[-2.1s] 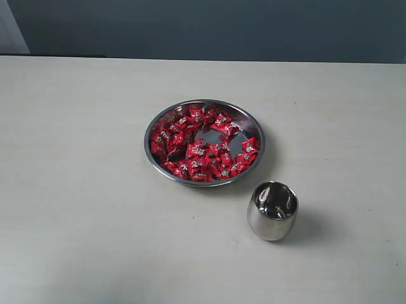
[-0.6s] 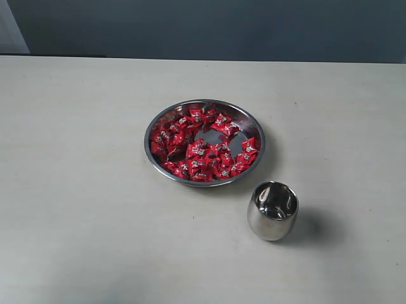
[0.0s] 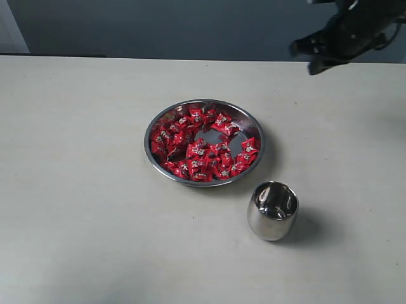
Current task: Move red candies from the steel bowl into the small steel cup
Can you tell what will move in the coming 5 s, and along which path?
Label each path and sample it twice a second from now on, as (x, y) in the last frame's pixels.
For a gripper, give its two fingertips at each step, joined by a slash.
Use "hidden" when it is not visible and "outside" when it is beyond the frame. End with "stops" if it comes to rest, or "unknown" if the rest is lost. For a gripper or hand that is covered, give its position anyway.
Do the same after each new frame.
red wrapped candy: (180, 138) (180, 138) (180, 138) (180, 138) (198, 148) (230, 164) (261, 180) hidden hidden hidden hidden
robot's right gripper: (308, 68)/(309, 68) (174, 92)/(192, 84) (167, 131)/(183, 124) (168, 136)/(184, 129) (177, 138)/(179, 137) (183, 118)/(183, 118) (252, 155)/(253, 154) (265, 188)/(270, 185) (216, 109)/(232, 102) (187, 164)/(209, 152) (191, 169)/(207, 160)

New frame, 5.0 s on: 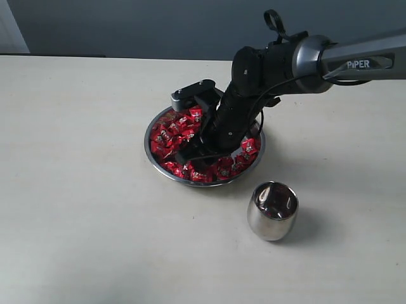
red wrapped candy: (197, 165) (197, 158) hidden hidden hidden (277, 212) stops
robot's right gripper: (191, 169)/(207, 160) (197, 157)/(197, 157) (209, 119)/(209, 119) (274, 172)/(274, 172) (278, 188)/(281, 186) (250, 146)/(269, 137) (201, 126)/(218, 116) (190, 152)/(208, 142) (190, 154)/(205, 146) (192, 142)/(200, 138) (205, 118)/(215, 113)

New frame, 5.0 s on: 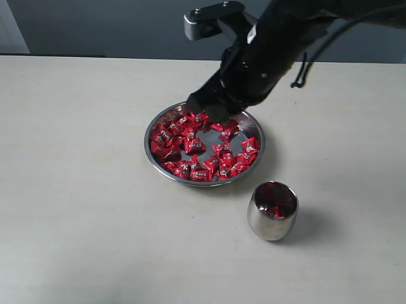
red wrapped candy: hidden (277, 198) (279, 200) (281, 208) (282, 209) stops
red wrapped candy: (193, 145) (193, 145) (193, 145) (193, 145) (193, 145) (193, 145) (192, 144) (189, 142) hidden hidden (271, 191)
robot's right gripper: (205, 118)/(215, 113) (255, 181)/(266, 176) (260, 186)/(270, 181) (251, 167)/(268, 158) (209, 107)/(227, 100) (185, 148)/(204, 139) (184, 149)/(202, 140) (186, 134)/(195, 130) (239, 142)/(250, 137) (263, 188)/(274, 182) (264, 189)/(283, 178)

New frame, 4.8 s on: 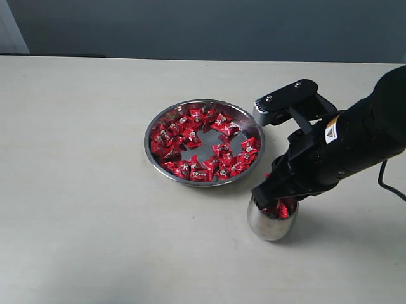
red wrapped candy: (271, 179) (271, 208) stops
red wrapped candy: (192, 138) (192, 138) (192, 138) (192, 138) (192, 141) (192, 139) hidden hidden (269, 175) (270, 196) (270, 201)
robot's right gripper: (266, 189)/(280, 181) (246, 148)/(266, 138) (194, 107)/(215, 100) (179, 136)/(197, 128) (181, 144)/(196, 137) (186, 141)/(193, 138) (205, 124)/(214, 119) (256, 188)/(266, 182) (271, 187)/(280, 181) (260, 176)/(278, 163) (204, 104)/(222, 96)

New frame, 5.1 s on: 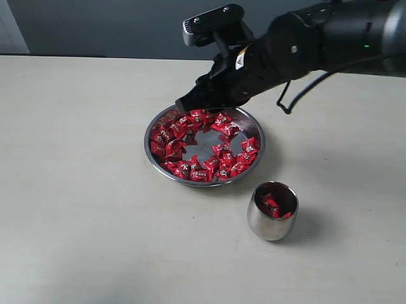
red wrapped candy: (221, 149) (221, 149) (221, 149) (221, 149) (221, 149) (221, 149) (221, 146) hidden hidden (283, 209) (282, 209)
robot's right gripper: (195, 104)/(213, 96) (196, 144)/(211, 135) (209, 151)/(222, 141) (208, 148)/(222, 138) (212, 144)/(226, 135) (207, 152)/(222, 145) (213, 155)/(221, 151) (246, 125)/(247, 125) (286, 182)/(287, 181) (272, 183)/(289, 175) (236, 122)/(252, 115)

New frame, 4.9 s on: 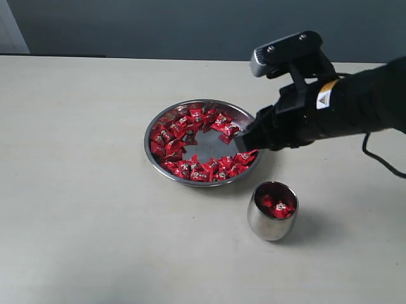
red wrapped candy: (229, 130) (229, 130) (229, 132) (229, 133) (228, 134) (224, 137) (218, 137) (223, 130) (253, 148) (271, 159) hidden
robot's right gripper: (247, 134)/(263, 126) (200, 107)/(214, 100) (223, 132)/(233, 122) (221, 132)/(231, 123) (219, 133)/(230, 124) (218, 140)/(229, 132) (214, 145)/(226, 138) (219, 121)/(220, 120) (247, 137)/(248, 136) (278, 195)/(278, 195) (276, 198)/(277, 198)

